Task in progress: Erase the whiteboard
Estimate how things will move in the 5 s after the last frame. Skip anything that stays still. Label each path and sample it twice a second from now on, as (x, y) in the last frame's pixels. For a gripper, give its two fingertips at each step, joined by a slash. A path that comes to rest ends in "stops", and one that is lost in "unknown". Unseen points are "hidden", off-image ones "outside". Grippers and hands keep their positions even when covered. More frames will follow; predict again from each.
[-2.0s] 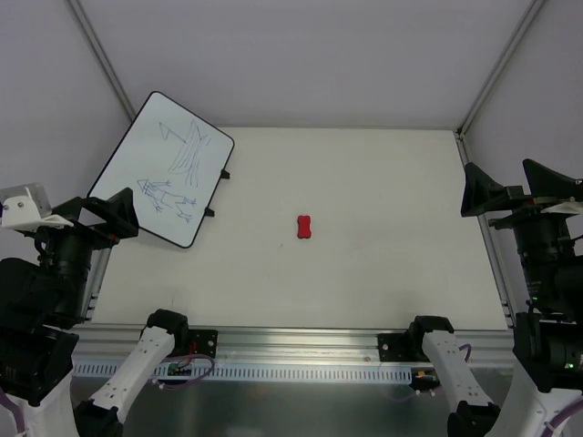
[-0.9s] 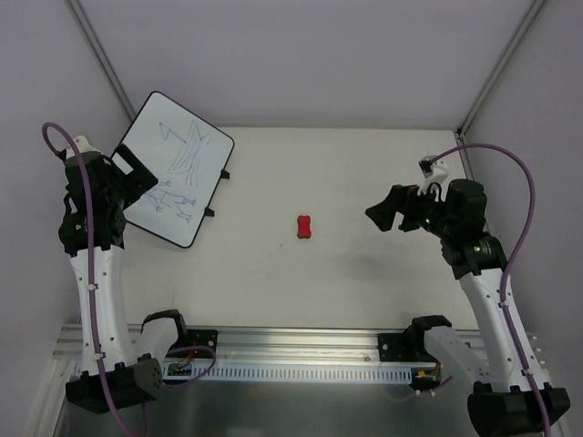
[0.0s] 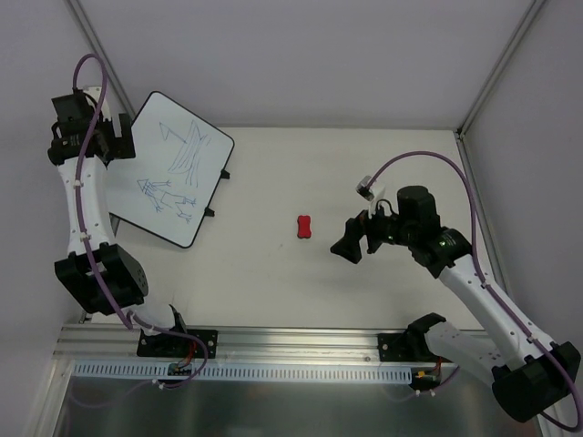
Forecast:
robot's left gripper: (89, 152)/(127, 150) (102, 151)/(134, 146) (113, 153)/(141, 141) (120, 191)/(146, 171) (121, 196)/(147, 176) (108, 204)/(132, 180) (102, 227)/(121, 198) (108, 230)/(127, 206) (113, 214)/(130, 196) (124, 207)/(133, 198) (134, 196)/(134, 196)
robot's right gripper: (331, 248)/(349, 229) (331, 251)/(350, 234) (328, 250)/(348, 234) (326, 254)/(345, 237) (323, 256)/(338, 238) (321, 257)/(335, 238) (310, 264)/(323, 245) stops

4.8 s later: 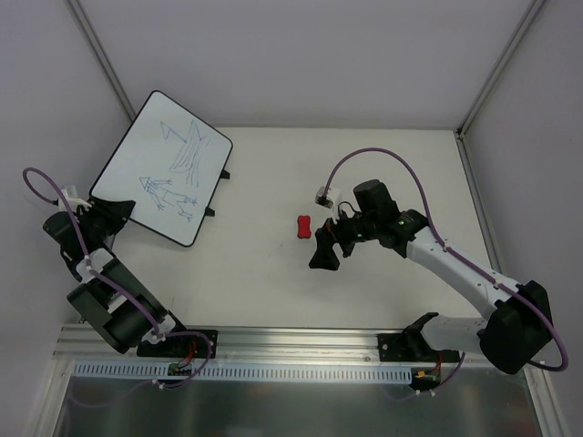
black-framed whiteboard: (165, 168) (166, 168) (159, 166) (156, 161) (168, 164) (187, 175) (193, 180) (201, 185) (230, 200) (256, 219) (266, 228)
red eraser: (304, 227) (304, 227) (304, 227) (304, 227) (304, 227) (304, 227) (304, 227) (310, 226) (318, 217) (303, 207) (265, 214)
robot's left gripper: (129, 204)/(131, 201) (135, 196)/(135, 196) (124, 187)/(125, 187) (109, 169)/(110, 169) (116, 167)/(116, 166) (133, 166)/(133, 165) (140, 168)/(140, 168) (147, 171)/(147, 171) (173, 183)/(173, 183) (200, 196)/(200, 196) (209, 205)/(209, 205)
robot's right gripper: (310, 265)/(321, 243) (310, 265)/(321, 243) (309, 266)/(321, 245) (310, 265)/(322, 244) (309, 241)/(332, 226) (294, 221)/(319, 217) (299, 225)/(320, 224) (305, 226)/(314, 225) (328, 230)/(333, 230) (305, 201)/(309, 199) (266, 219)/(270, 218)

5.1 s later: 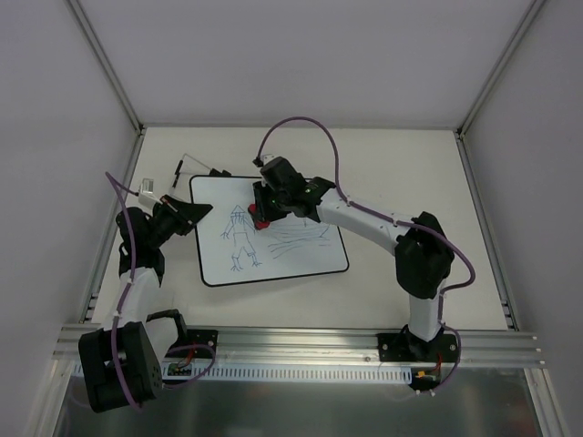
black-framed whiteboard: (268, 229) (269, 230) (266, 229) (265, 227) (265, 227) (262, 226) (262, 226) (263, 226) (259, 222) stops
red eraser: (259, 217) (233, 214) (285, 204) (229, 224) (276, 221) (271, 224) (208, 231) (265, 241) (259, 243) (209, 252) (259, 257)
robot's left gripper: (210, 206)/(210, 205) (212, 203)/(213, 203) (212, 200)/(213, 199) (211, 198)/(212, 197) (211, 197)/(212, 196) (210, 194)/(211, 194) (210, 194)/(211, 194) (210, 194)/(212, 194) (208, 190)/(209, 189) stops
robot's right gripper: (256, 217)/(261, 216) (234, 214)/(239, 212) (283, 205)/(288, 204) (228, 225)/(233, 222) (276, 222)/(281, 222) (267, 222)/(272, 221) (210, 232)/(215, 230) (265, 241)/(271, 240) (254, 240)/(260, 238) (210, 252)/(216, 250) (259, 257)/(264, 255)

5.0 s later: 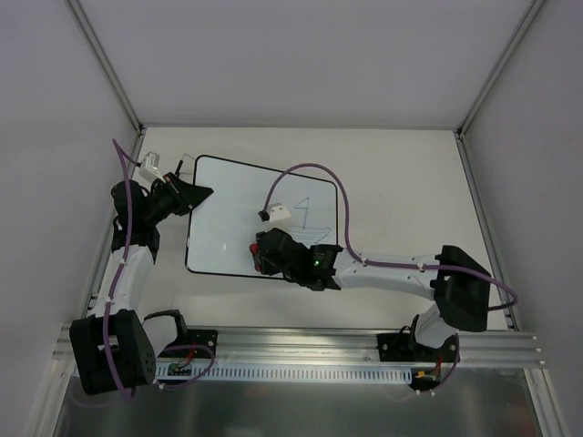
red eraser: (259, 257) (256, 250) (215, 250) (305, 242) (305, 236) (267, 231) (303, 236) (316, 231) (273, 223) (321, 233) (302, 214)
robot's right gripper: (259, 257)/(264, 255) (265, 247)/(270, 245) (217, 249)/(223, 247) (303, 243)/(308, 242) (303, 237)/(308, 236) (254, 230)/(259, 229) (317, 238)/(322, 238) (313, 232)/(318, 232) (271, 224)/(276, 223) (319, 233)/(323, 234) (290, 207)/(295, 208)

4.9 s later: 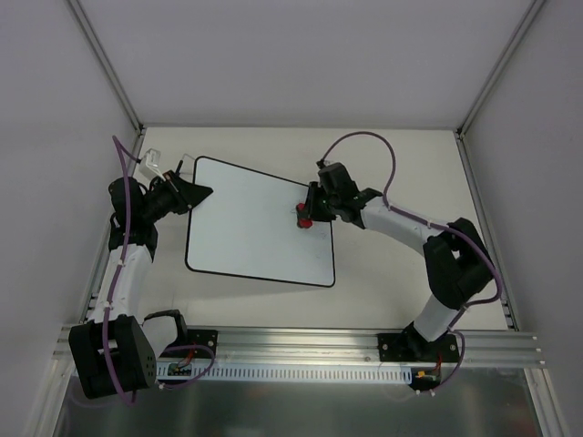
red eraser: (304, 216) (294, 206) (313, 210) (286, 212) (282, 220) (288, 229) (315, 240) (325, 246) (316, 237) (324, 238) (318, 251)
robot's right gripper: (301, 216)/(306, 216) (282, 204)/(286, 204) (316, 212)/(321, 213) (276, 213)/(281, 213) (316, 227)/(321, 228) (294, 231)/(299, 231) (306, 239)/(311, 239) (331, 249)/(335, 250) (306, 230)/(310, 230) (329, 244)/(333, 245) (321, 249)/(325, 249)

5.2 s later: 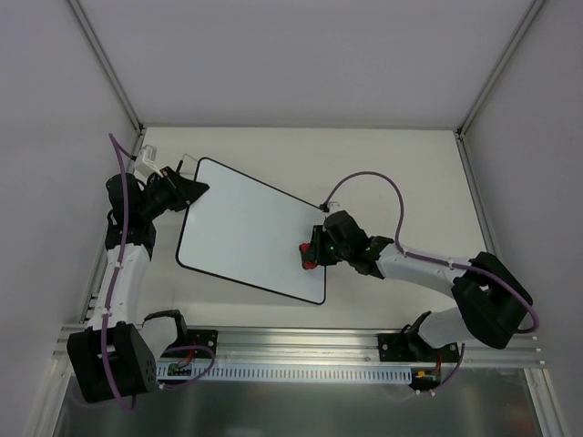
black-framed whiteboard: (252, 232) (251, 237) (251, 237) (251, 237) (252, 232) (249, 220) (246, 212) (247, 212) (245, 210) (255, 207) (276, 199)
red eraser: (308, 256) (304, 269) (308, 278) (325, 276) (368, 264) (374, 266) (379, 267) hidden hidden (379, 267) (379, 267)
robot's left gripper: (206, 185)/(208, 184) (208, 183)/(210, 183) (208, 183)/(210, 183) (207, 182)/(209, 182) (205, 179)/(206, 179) (194, 172)/(196, 171) (185, 178)/(187, 177) (184, 184)/(186, 183) (184, 182)/(186, 181) (196, 189)/(198, 188) (217, 210)/(219, 210)
robot's right gripper: (305, 257)/(309, 257) (300, 270)/(304, 270) (306, 279)/(311, 279) (322, 276)/(327, 277) (367, 263)/(372, 265) (359, 250)/(386, 261) (310, 265)/(335, 271) (289, 252)/(311, 265) (283, 245)/(304, 258) (291, 234)/(312, 248) (288, 230)/(309, 242)

